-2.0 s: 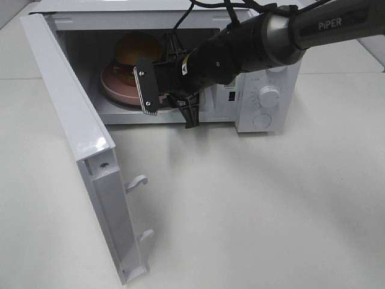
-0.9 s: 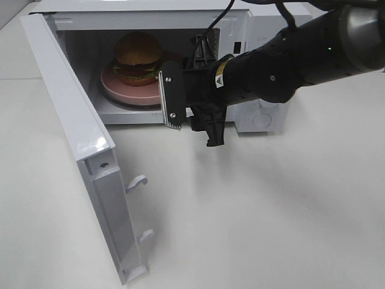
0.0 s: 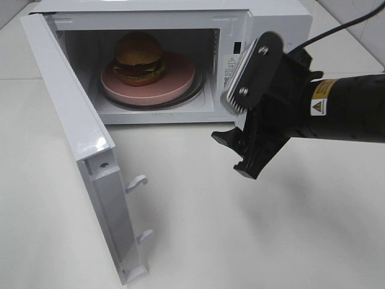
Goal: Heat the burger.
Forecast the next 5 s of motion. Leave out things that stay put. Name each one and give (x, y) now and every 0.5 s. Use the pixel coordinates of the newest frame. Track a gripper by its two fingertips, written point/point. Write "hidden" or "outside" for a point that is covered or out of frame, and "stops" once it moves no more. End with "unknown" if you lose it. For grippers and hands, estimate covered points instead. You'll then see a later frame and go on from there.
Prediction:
right gripper: (213, 135)/(232, 96) (257, 158)/(288, 137) outside outside outside outside outside outside outside outside outside

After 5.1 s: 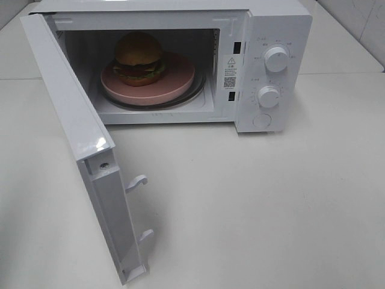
white microwave door: (78, 141) (78, 141) (78, 141) (78, 141) (81, 141) (102, 131) (137, 103) (144, 84) (145, 79) stops
left gripper: outside outside outside outside (23, 82)/(20, 74) (59, 84)/(56, 75) (106, 80)/(98, 71) (145, 66)/(111, 56) (180, 65)/(142, 54) (208, 66)/(167, 57) (222, 82)/(171, 70)

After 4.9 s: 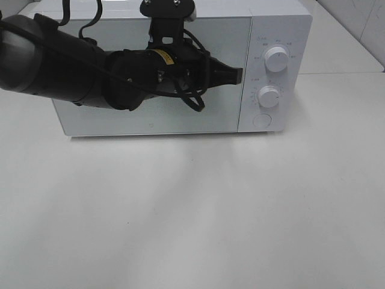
left gripper: (215, 62)/(173, 54) (246, 160)/(161, 132) (199, 219)/(132, 184) (85, 151)/(17, 146) outside outside outside outside outside outside outside

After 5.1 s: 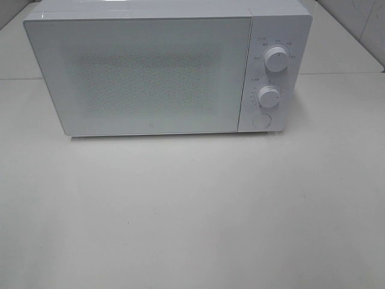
right gripper: outside outside outside outside outside outside outside (351, 40)/(374, 33) (319, 54)/(343, 47) (285, 59)/(310, 56) (268, 80)/(298, 84)

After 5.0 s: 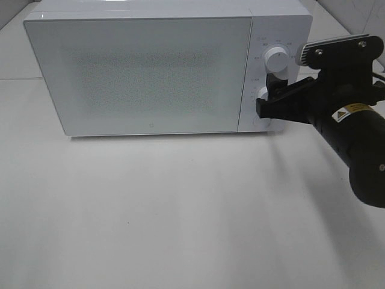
right gripper: (268, 80)/(298, 84) (260, 90)/(291, 94) (252, 100)/(284, 103) (244, 100)/(281, 100) (243, 97)/(281, 97) (243, 94)/(282, 94) (252, 94)/(281, 94) (260, 91)/(278, 99) (263, 88)/(275, 103) (266, 87)/(272, 105) (268, 86)/(268, 106)

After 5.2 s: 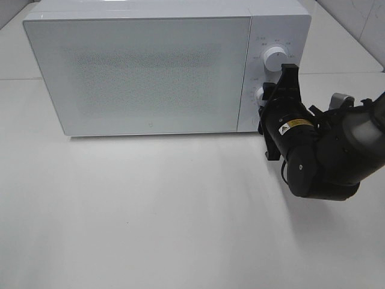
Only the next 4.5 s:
right gripper: (269, 86)/(267, 107) (232, 80)/(232, 111) (240, 83)/(241, 114) (236, 83)/(242, 106) (234, 93)/(246, 109) (250, 163)/(270, 171) (295, 212)/(319, 217) outside outside outside

